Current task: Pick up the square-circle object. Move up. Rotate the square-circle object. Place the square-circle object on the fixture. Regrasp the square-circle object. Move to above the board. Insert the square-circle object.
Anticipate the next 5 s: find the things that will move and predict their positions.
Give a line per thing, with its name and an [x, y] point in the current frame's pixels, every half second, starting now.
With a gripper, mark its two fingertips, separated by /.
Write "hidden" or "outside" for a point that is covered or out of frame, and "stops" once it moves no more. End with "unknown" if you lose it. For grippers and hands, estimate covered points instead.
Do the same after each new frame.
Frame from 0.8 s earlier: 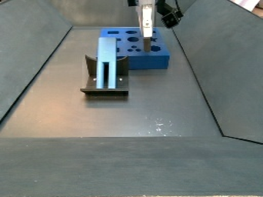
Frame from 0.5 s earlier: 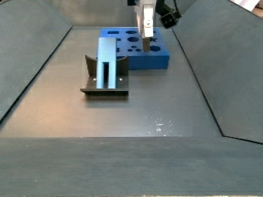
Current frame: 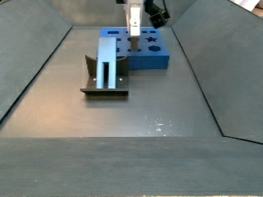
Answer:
light blue two-pronged peg: [107, 61] [107, 61] [106, 60] [106, 59] [105, 43] [105, 19] hidden hidden hidden hidden hidden
gripper: [135, 50]/[136, 38] [123, 50]/[122, 38] [115, 51]/[111, 39] [108, 51]/[102, 39] [105, 35]/[103, 28] [105, 10]/[103, 0] outside outside outside outside outside

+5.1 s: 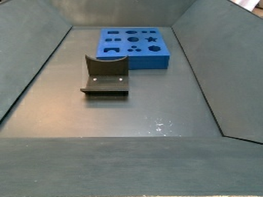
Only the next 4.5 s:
light blue two-pronged peg: hidden hidden [147, 0] [149, 0] [147, 2] [147, 6] [150, 9] [153, 12] [150, 16] [148, 19]
gripper: outside outside outside outside outside outside outside outside outside [146, 8]/[146, 11]

